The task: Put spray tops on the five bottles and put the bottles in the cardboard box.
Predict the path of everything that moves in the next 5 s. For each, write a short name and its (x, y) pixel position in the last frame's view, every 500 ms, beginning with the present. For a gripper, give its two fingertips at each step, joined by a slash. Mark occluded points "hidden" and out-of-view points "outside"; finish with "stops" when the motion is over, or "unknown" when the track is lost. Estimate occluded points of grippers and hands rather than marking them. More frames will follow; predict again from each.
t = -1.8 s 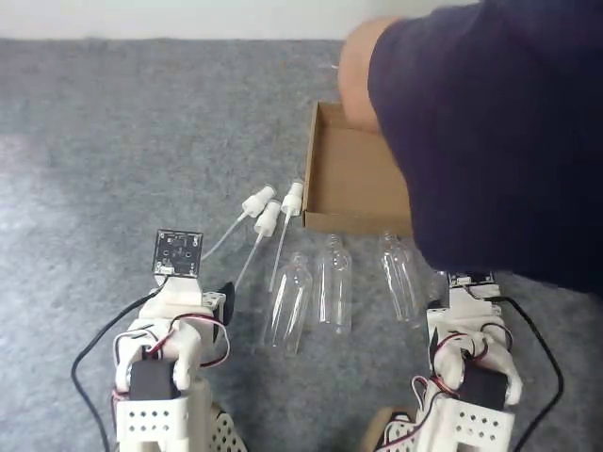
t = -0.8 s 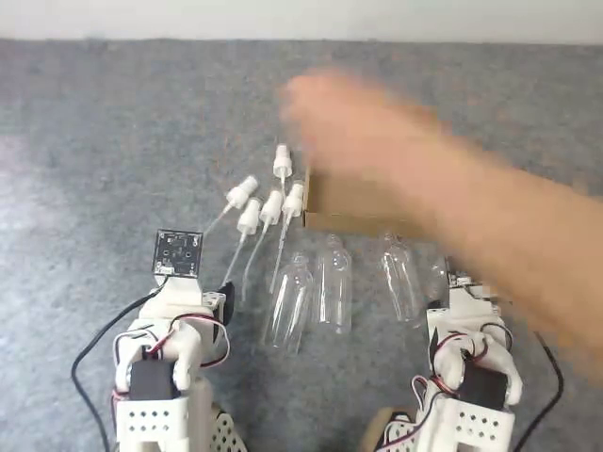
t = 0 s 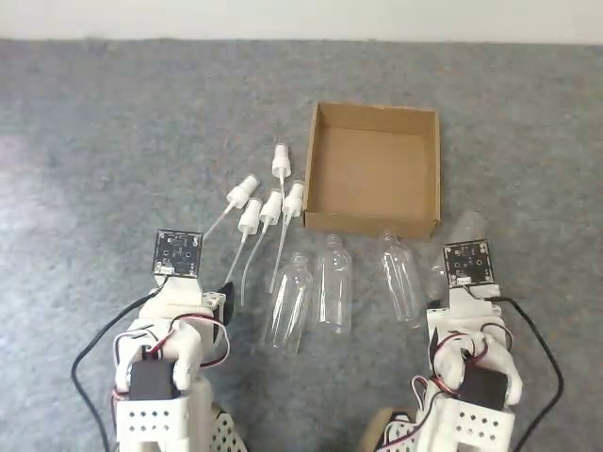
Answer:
left gripper: (183, 281)/(231, 282) (183, 281)/(231, 282) (183, 281)/(231, 282) (183, 281)/(231, 282) (183, 281)/(231, 282) (183, 281)/(231, 282) (183, 281)/(231, 282) (183, 281)/(231, 282) (183, 281)/(231, 282) (183, 281)/(231, 282) (185, 268)/(231, 278)
right gripper: (435, 300)/(462, 295) (435, 300)/(462, 295) (435, 300)/(462, 295) (435, 300)/(462, 295) (435, 300)/(462, 295) (435, 300)/(462, 295) (435, 300)/(462, 295) (435, 300)/(462, 295) (435, 300)/(462, 295) (435, 300)/(462, 295) (464, 269)/(489, 269)

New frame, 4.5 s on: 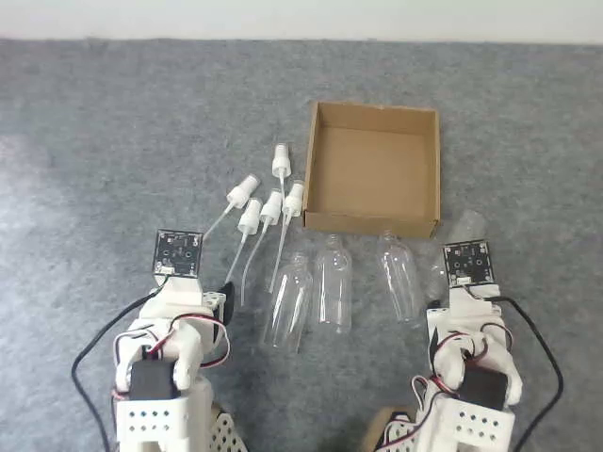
white spray top with tube: (229, 207) (229, 207) (229, 207) (229, 207) (229, 207) (229, 207) (229, 207) (229, 206) (229, 199) (229, 193) (228, 191)
clear plastic bottle: hidden hidden hidden (494, 266) (494, 268) (502, 270) (516, 273) (528, 275) stops
left gripper: (183, 281)/(231, 282) (185, 268)/(231, 278) (188, 268)/(230, 288) (190, 271)/(230, 296) (190, 271)/(230, 296) (180, 252)/(220, 275) (164, 221)/(203, 240) (158, 194)/(197, 211) (194, 182)/(230, 200) (223, 174)/(255, 191) (223, 176)/(250, 192)
right gripper: (435, 300)/(462, 295) (464, 269)/(489, 269) (483, 243)/(510, 244) (489, 228)/(517, 229) (486, 245)/(522, 242) (489, 266)/(528, 258) (498, 279)/(534, 264) (505, 289)/(538, 269) stops

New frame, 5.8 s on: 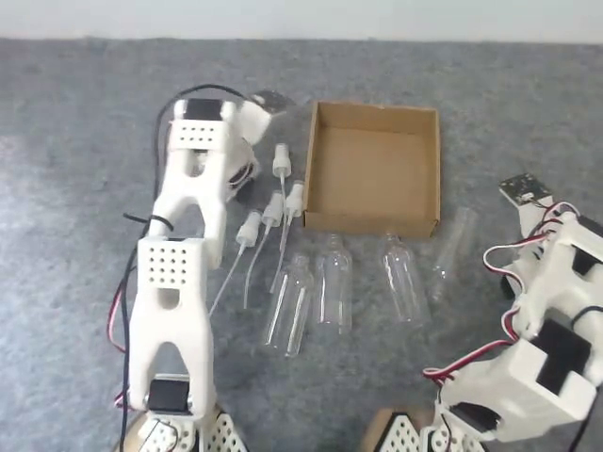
white spray top with tube: (226, 189) (218, 190) (211, 191) (210, 191) (209, 191) (194, 198) (199, 220) (209, 241) (210, 245) (203, 235) (184, 212)
left gripper: (224, 181)/(241, 194) (212, 175)/(236, 186) (199, 169)/(231, 178) (201, 150)/(239, 158) (196, 167)/(228, 171) (198, 172)/(214, 178) (202, 189)/(218, 195) (209, 212)/(225, 218) (210, 217)/(227, 222) (202, 203)/(220, 207) (179, 168)/(199, 169)
right gripper: (506, 296)/(539, 276) (506, 296)/(539, 276) (506, 296)/(539, 276) (506, 296)/(539, 276) (506, 296)/(539, 276) (505, 297)/(539, 277) (507, 297)/(540, 278) (512, 284)/(546, 267) (501, 289)/(537, 272) (482, 271)/(519, 253) (441, 226)/(473, 209)

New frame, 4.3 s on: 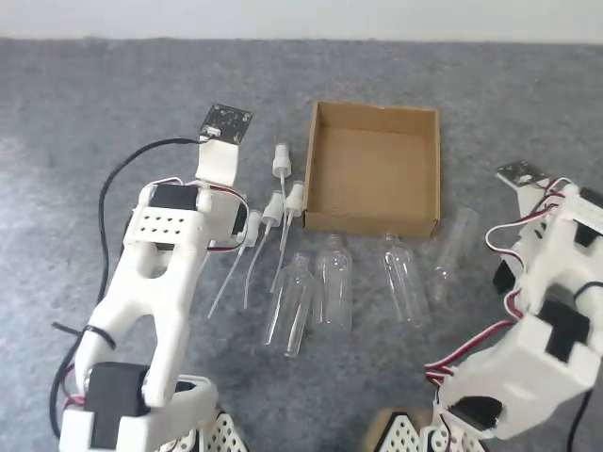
white spray top with tube: (211, 245) (192, 221) (172, 188) (176, 163) (184, 159) (179, 167) (173, 180) (178, 197) (196, 220) (226, 235) (225, 235)
clear plastic bottle: hidden hidden (313, 254) (304, 269) (300, 280) (317, 276) (339, 269) hidden hidden (532, 277) (532, 277)
left gripper: (211, 217)/(228, 222) (188, 182)/(207, 185) (148, 140)/(174, 135) (140, 112)/(168, 102) (150, 111)/(177, 100) (146, 124)/(173, 112) (143, 138)/(170, 128) (166, 154)/(187, 154) (193, 193)/(211, 197) (198, 198)/(238, 206) (188, 193)/(235, 195)
right gripper: (498, 289)/(537, 271) (457, 244)/(491, 227) (348, 246)/(376, 221) (283, 278)/(309, 248) (282, 291)/(308, 262) (298, 284)/(324, 256) (349, 270)/(378, 246) (478, 257)/(514, 245) (490, 277)/(532, 266) (491, 279)/(533, 266) (500, 261)/(539, 258)

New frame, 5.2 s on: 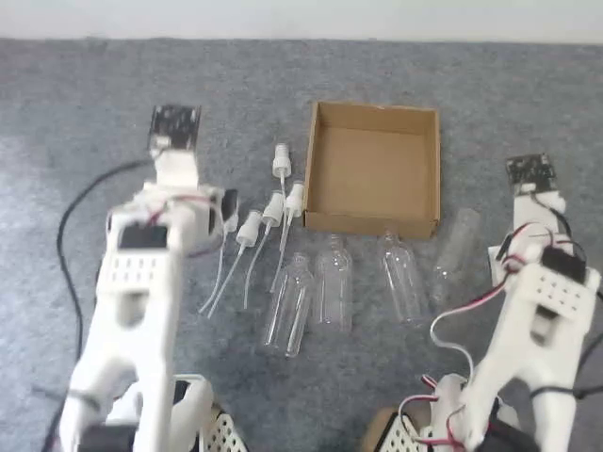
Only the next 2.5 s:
left gripper: (184, 191)/(234, 191) (182, 216)/(237, 221) (181, 218)/(237, 224) (184, 244)/(240, 249) (187, 276)/(244, 283) (187, 281)/(245, 288)
right gripper: (503, 254)/(541, 254) (498, 258)/(537, 256) (503, 250)/(542, 249) (482, 284)/(519, 283) (466, 302)/(502, 300) (464, 303)/(499, 300)

